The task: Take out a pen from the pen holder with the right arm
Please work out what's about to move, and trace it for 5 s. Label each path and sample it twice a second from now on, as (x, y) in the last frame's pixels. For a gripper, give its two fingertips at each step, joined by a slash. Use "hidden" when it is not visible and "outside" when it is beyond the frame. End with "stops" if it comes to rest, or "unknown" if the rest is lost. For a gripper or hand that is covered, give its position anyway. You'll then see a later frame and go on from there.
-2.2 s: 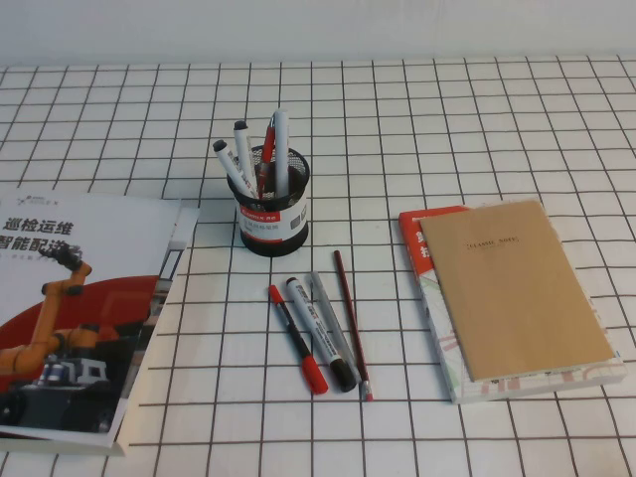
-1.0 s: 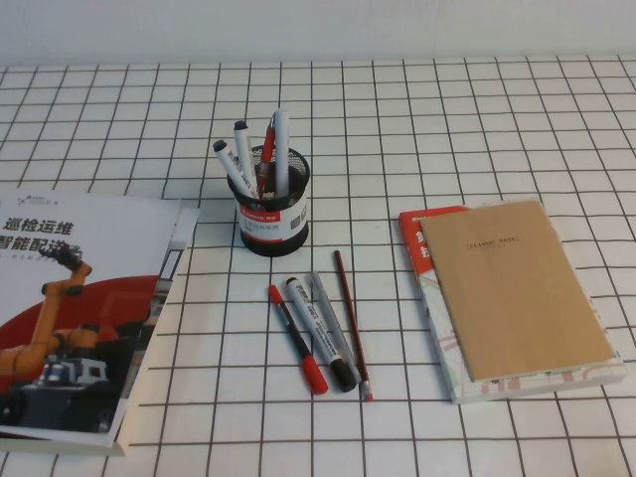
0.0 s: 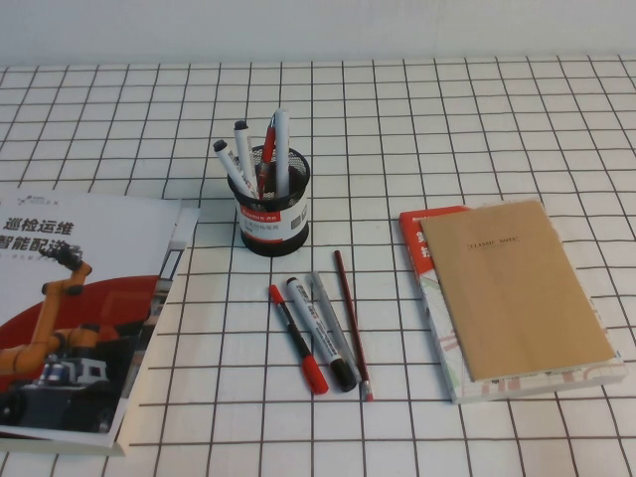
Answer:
white marker with black cap: (244, 189) (244, 189) (244, 189) (244, 189) (244, 189) hidden hidden hidden hidden hidden (240, 130)
black robot gripper: outside outside (495, 239)/(500, 224) (308, 231)/(328, 206) (246, 229)/(288, 188) (235, 212)/(273, 178) (225, 194)/(257, 169) (225, 186)/(251, 166) (227, 180)/(247, 166) (229, 170)/(242, 160) (222, 128)/(236, 119)

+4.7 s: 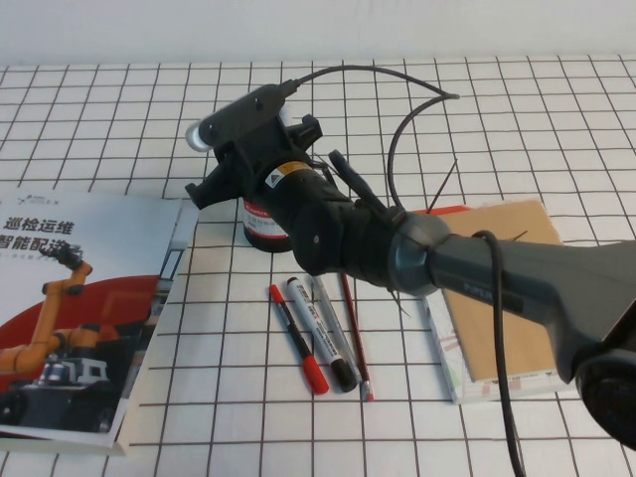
white marker with black cap: hidden (240, 130) (264, 229) (280, 325) (282, 353) (267, 363) (249, 373) (231, 383) stops
black robot gripper: (227, 159)/(240, 149) (219, 107)/(234, 98) (236, 183)/(253, 176) (247, 278)/(267, 272) (253, 313)/(276, 307) (323, 324)/(341, 315) (408, 333)/(421, 319) (493, 342)/(501, 324) outside outside outside

